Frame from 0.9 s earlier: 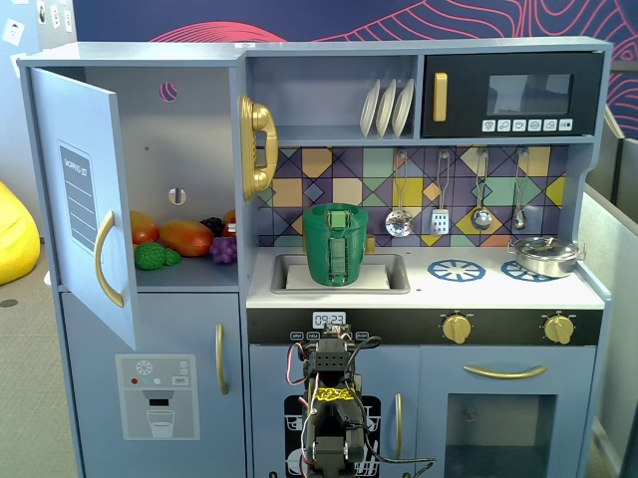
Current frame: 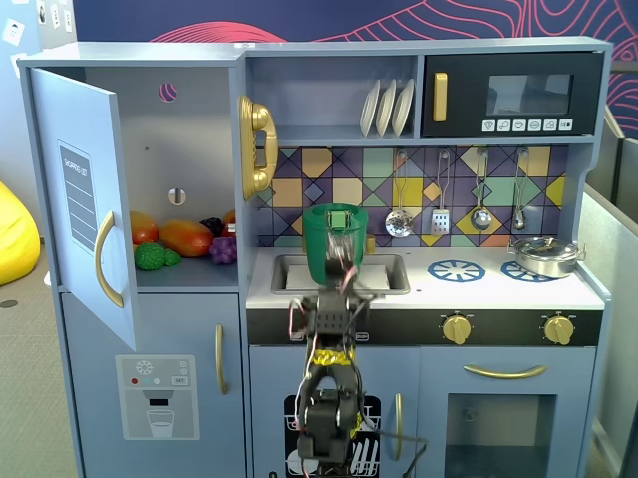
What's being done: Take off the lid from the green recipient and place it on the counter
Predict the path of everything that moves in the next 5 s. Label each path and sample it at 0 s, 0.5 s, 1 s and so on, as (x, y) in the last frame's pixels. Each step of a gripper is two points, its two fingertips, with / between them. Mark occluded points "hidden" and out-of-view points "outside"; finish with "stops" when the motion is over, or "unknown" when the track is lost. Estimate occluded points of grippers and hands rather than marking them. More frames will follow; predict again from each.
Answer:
green lid: (336, 216) (336, 216) (336, 216) (338, 209) (339, 201) (341, 194) (457, 222) (467, 271) (465, 273) (463, 275) (461, 277)
black gripper: (333, 279)/(345, 279) (321, 229)/(347, 229) (325, 218)/(349, 218) (327, 210)/(349, 210) (329, 203)/(349, 203) (331, 195)/(349, 195) (437, 221)/(453, 227) (443, 273)/(461, 278) (415, 291)/(433, 296) (387, 310)/(405, 314) (359, 329)/(377, 333)

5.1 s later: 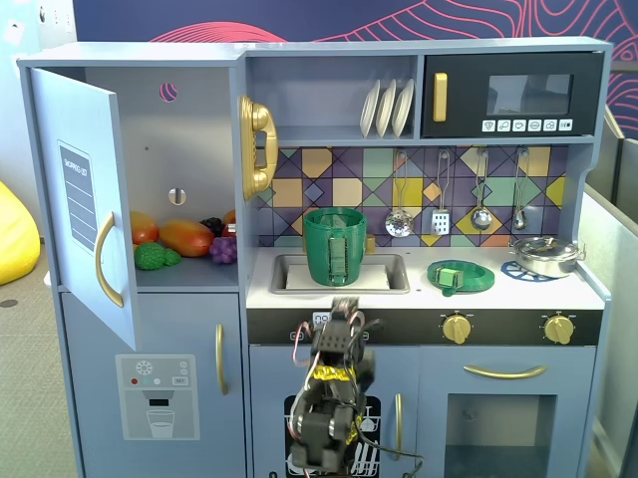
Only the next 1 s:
black gripper: (349, 342)/(365, 345) (334, 366)/(342, 366) (332, 366)/(340, 366)

